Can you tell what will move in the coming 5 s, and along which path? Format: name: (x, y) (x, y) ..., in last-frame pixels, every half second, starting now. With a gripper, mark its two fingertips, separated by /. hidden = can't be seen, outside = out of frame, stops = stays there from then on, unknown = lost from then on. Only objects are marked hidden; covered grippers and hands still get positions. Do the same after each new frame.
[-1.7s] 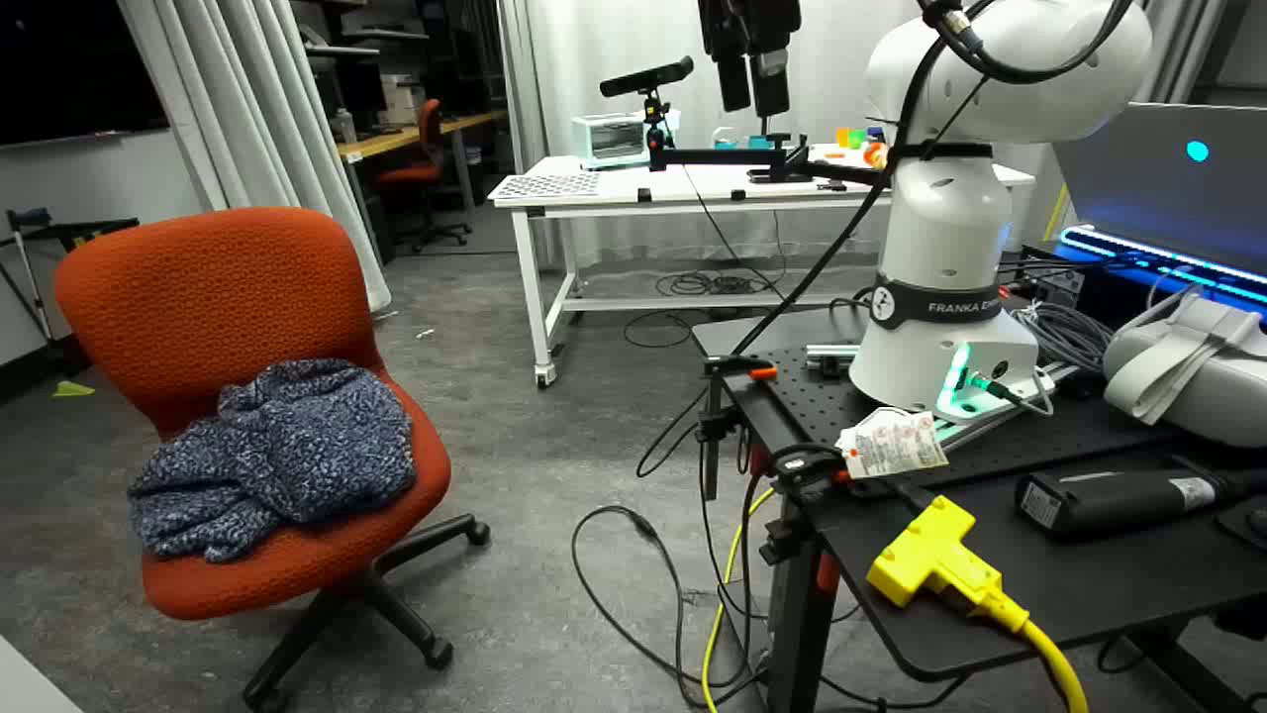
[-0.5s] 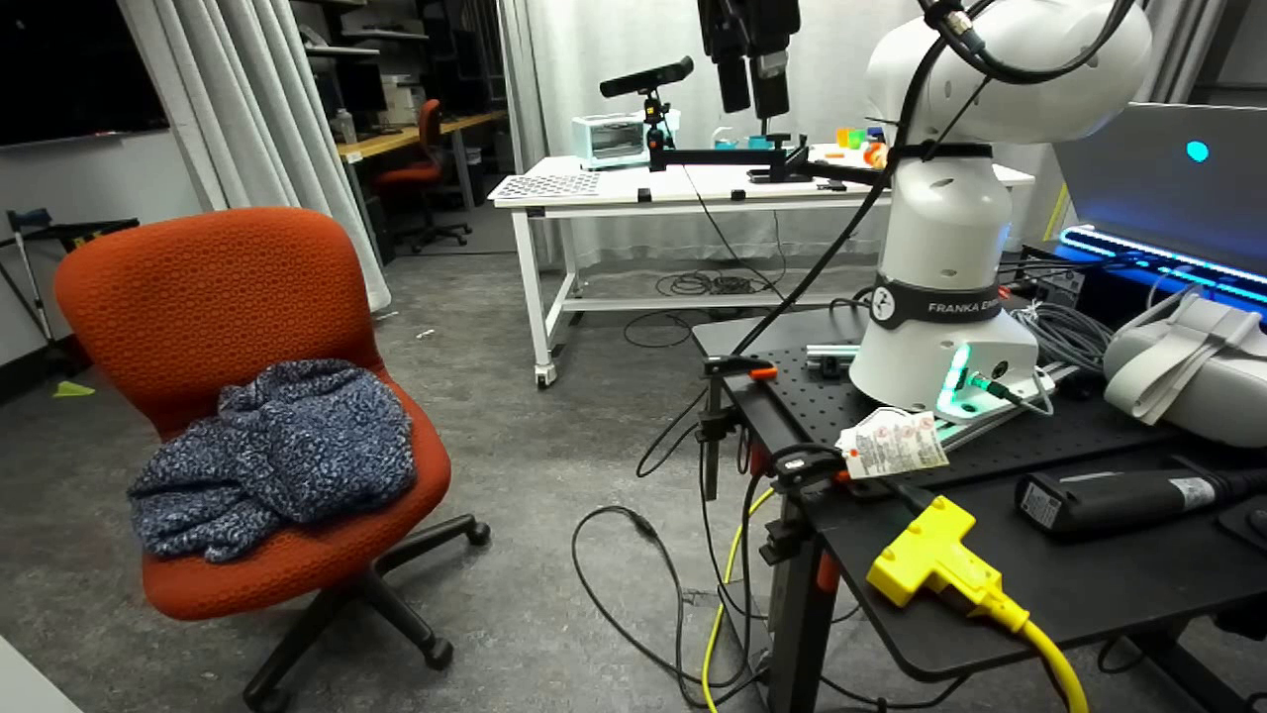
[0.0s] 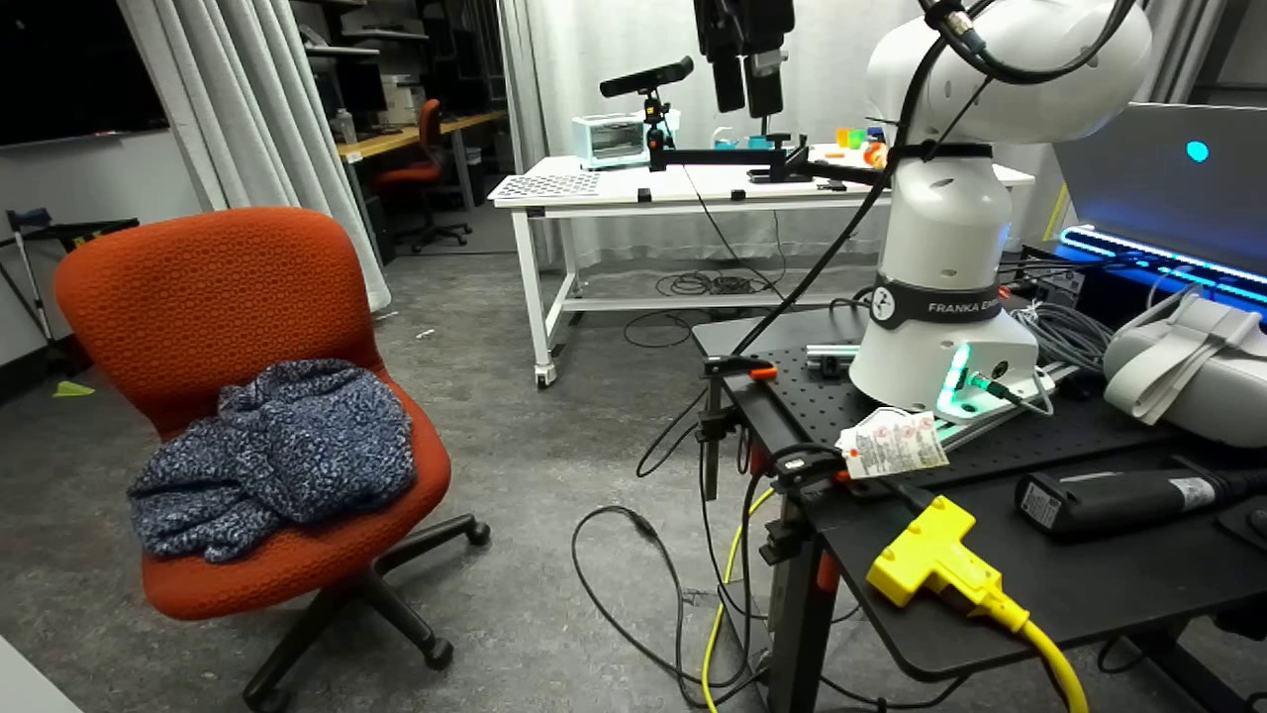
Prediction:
gripper: (730, 107)/(761, 114) (721, 107)/(750, 112) (721, 107)/(750, 113) (651, 19)/(668, 7) outside (579, 62)/(580, 59) (538, 190)/(531, 213) (514, 238)/(506, 271) (497, 295)/(489, 337) (424, 408)/(394, 450) (393, 461)/(355, 500)

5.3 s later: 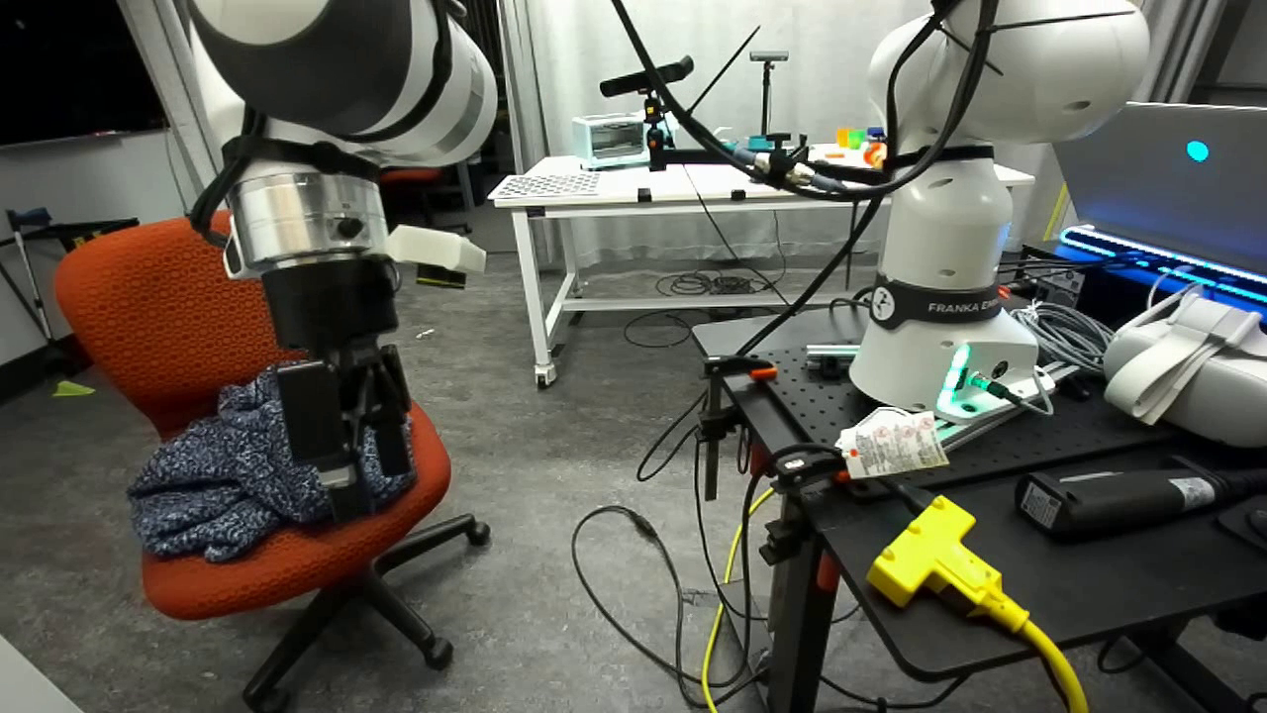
gripper: (398, 473)/(362, 515) (391, 540)/(350, 596) (363, 621)/(311, 693) (376, 631)/(327, 705) (371, 698)/outside outside outside outside outside (311, 654)/outside (244, 589)/(179, 670)

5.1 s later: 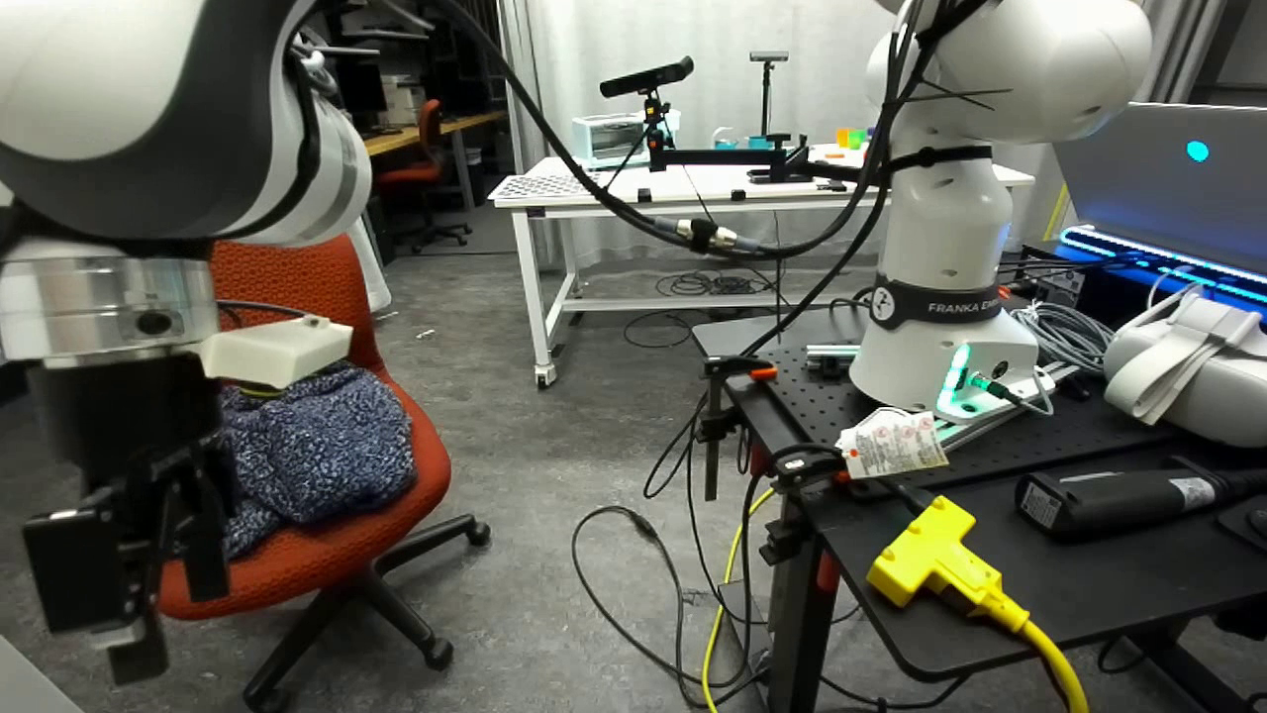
white drawer with wooden front: hidden hidden hidden (327, 705) (346, 671) (371, 629) (380, 612) (390, 595) (400, 578) (407, 566) (412, 558)
gripper: (213, 595)/(149, 671) (169, 708)/outside outside outside (336, 623)/(336, 623) (359, 538)/(359, 539) (401, 507)/(401, 508) (435, 481)/(435, 481) (466, 432)/(466, 432) (484, 404)/(484, 405) (479, 403)/(479, 403)

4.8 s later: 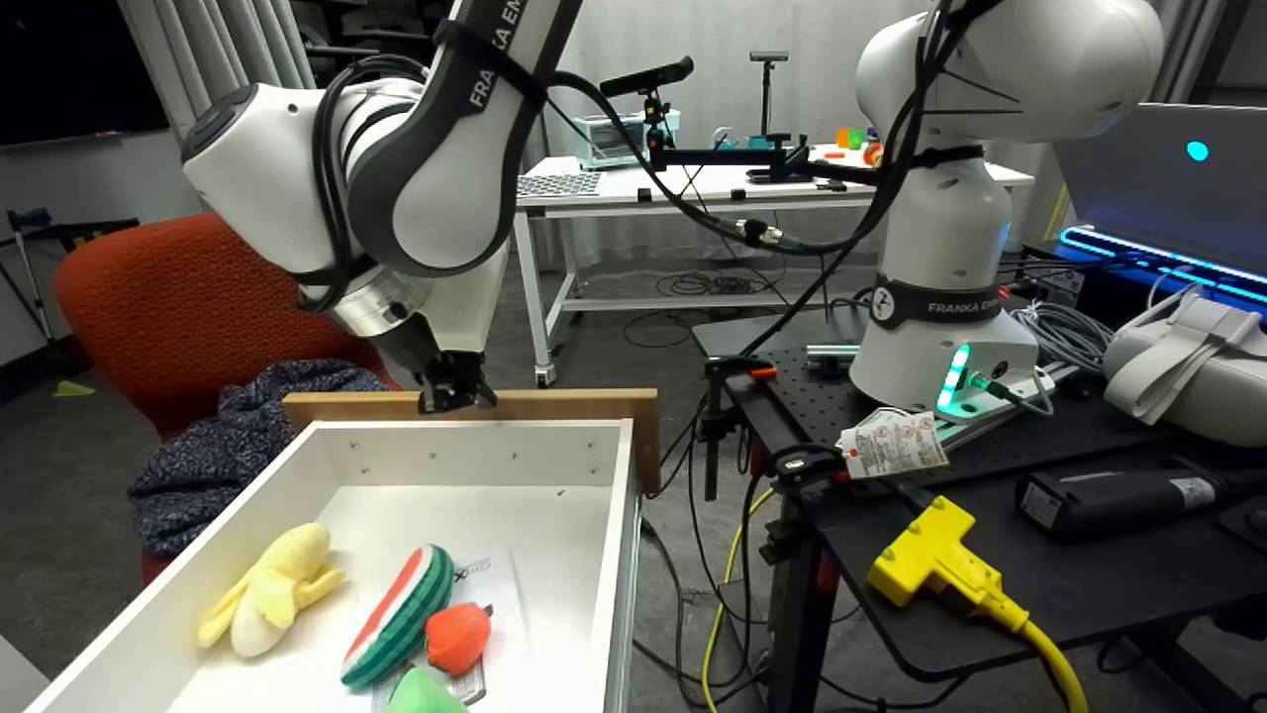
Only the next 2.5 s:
gripper: (486, 401)/(486, 402) (446, 406)/(446, 407) (374, 407)/(374, 409) (337, 390)/(333, 436) (318, 370)/(318, 448) (319, 375)/(319, 453)

